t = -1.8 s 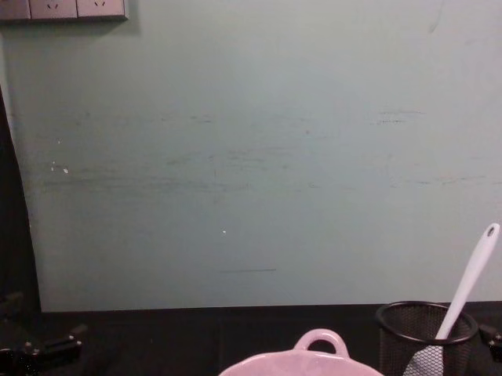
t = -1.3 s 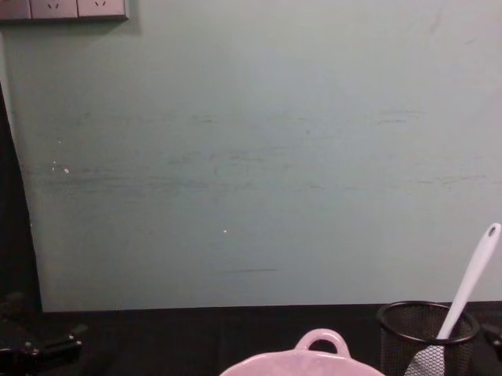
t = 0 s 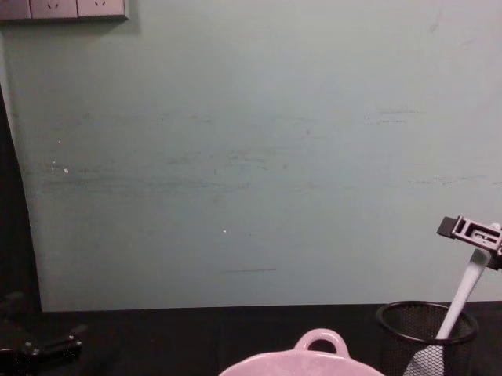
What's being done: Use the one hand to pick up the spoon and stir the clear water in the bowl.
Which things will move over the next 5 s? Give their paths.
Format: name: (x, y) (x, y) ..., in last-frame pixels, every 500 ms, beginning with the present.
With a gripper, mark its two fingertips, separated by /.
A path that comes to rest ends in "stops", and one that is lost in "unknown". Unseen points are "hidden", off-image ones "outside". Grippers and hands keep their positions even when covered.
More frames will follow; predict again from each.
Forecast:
white spatula: (449, 321) (449, 321) (447, 311) (438, 262) (426, 218) (415, 174) (403, 179) (340, 208) (285, 250) (282, 275) (280, 301)
robot's right gripper: (444, 225)/(486, 254) (454, 231)/(483, 252) (475, 233)/(484, 240) (449, 149)/(456, 151) (413, 73)/(419, 74) (412, 73)/(418, 74) (412, 73)/(419, 73) (323, 106)/(330, 106) (266, 153)/(273, 151) (260, 213)/(267, 211) (259, 226)/(266, 223)

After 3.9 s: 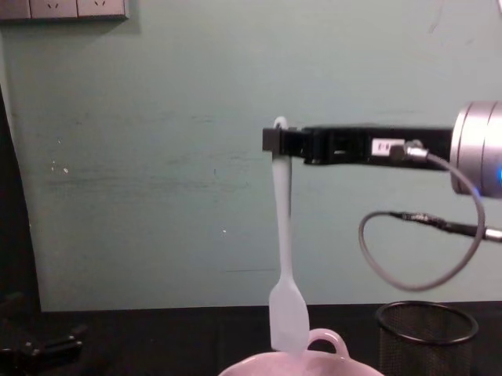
white spatula: (285, 244) (283, 270) (280, 296) (278, 321) (262, 314) (278, 306) (277, 320) (275, 335) (245, 321) (309, 307) (329, 320)
robot's right gripper: (269, 139)/(276, 138) (260, 203)/(267, 201) (259, 226)/(266, 224) (258, 227)/(265, 224) (247, 214)/(254, 212) (258, 213)/(265, 211) (304, 216)/(311, 214) (251, 239)/(259, 235) (226, 228)/(234, 226) (303, 214)/(311, 213) (310, 226)/(317, 223)

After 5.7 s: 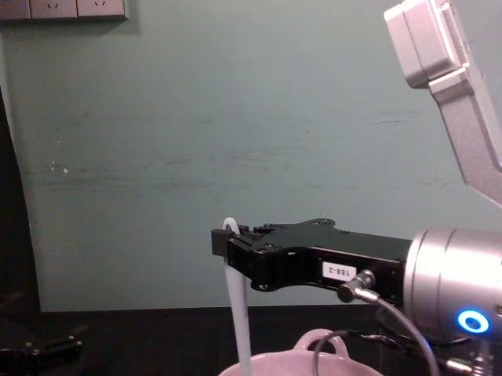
white spatula: (242, 333) (271, 311) (304, 310) (295, 326) (260, 324) (267, 312) (313, 301) (322, 299) (276, 310) (244, 319) (271, 318)
robot's right gripper: (219, 239)/(227, 235) (260, 219)/(268, 218) (317, 209)/(324, 208) (284, 228)/(291, 223) (219, 233)/(228, 229) (246, 213)/(254, 213) (319, 202)/(327, 202) (325, 212)/(333, 210) (236, 232)/(244, 227) (232, 222)/(240, 221) (324, 212)/(332, 212)

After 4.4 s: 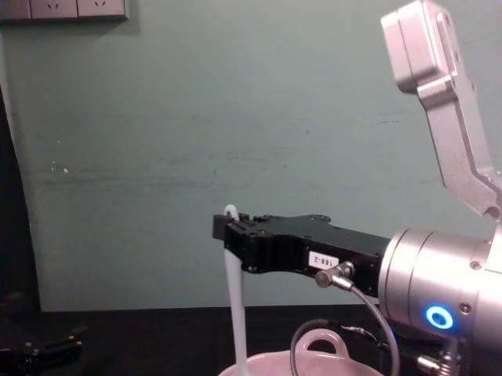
white spatula: (238, 320) (266, 318) (293, 317) (309, 316) (279, 315) (290, 307) (333, 303) (331, 317) (320, 312) (310, 307) (332, 307)
robot's right gripper: (220, 224)/(228, 222) (308, 215)/(316, 215) (345, 212)/(352, 211) (281, 225)/(289, 222) (235, 226)/(243, 224) (287, 211)/(294, 211) (342, 205)/(350, 205) (297, 226)/(305, 223) (216, 233)/(225, 230) (264, 219)/(272, 219) (340, 209)/(347, 209)

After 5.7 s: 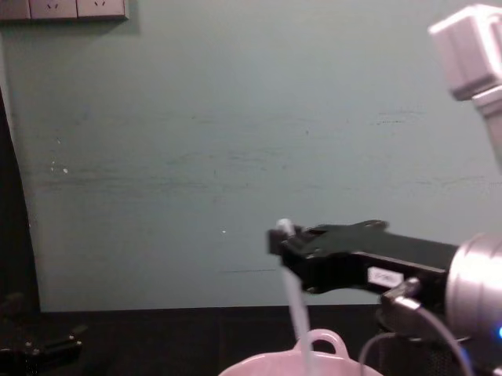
white spatula: (303, 333) (235, 329) (285, 313) (331, 308) (317, 308) (277, 288) (237, 268) (293, 197) (375, 161) (418, 226) (425, 277)
robot's right gripper: (276, 238)/(285, 234) (213, 231)/(222, 228) (275, 220)/(283, 220) (337, 211)/(345, 210) (269, 242)/(277, 238) (197, 234)/(206, 230) (217, 154)/(226, 153) (278, 72)/(287, 72) (371, 59)/(379, 58) (413, 127)/(421, 127) (425, 183)/(433, 184)

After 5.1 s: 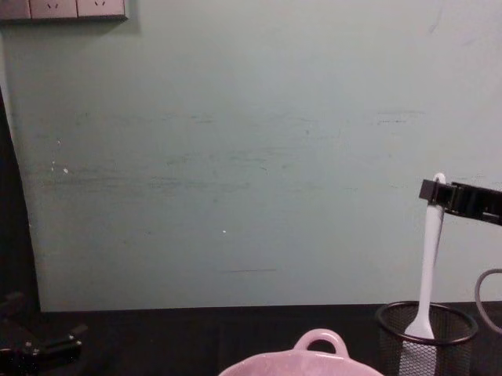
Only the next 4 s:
white spatula: (427, 287) (433, 308) (443, 322) (448, 326) stops
robot's right gripper: (427, 188)/(435, 189) (441, 218)/(448, 221) (451, 235)/(479, 252) (463, 225)/outside (500, 299)/outside outside outside outside outside

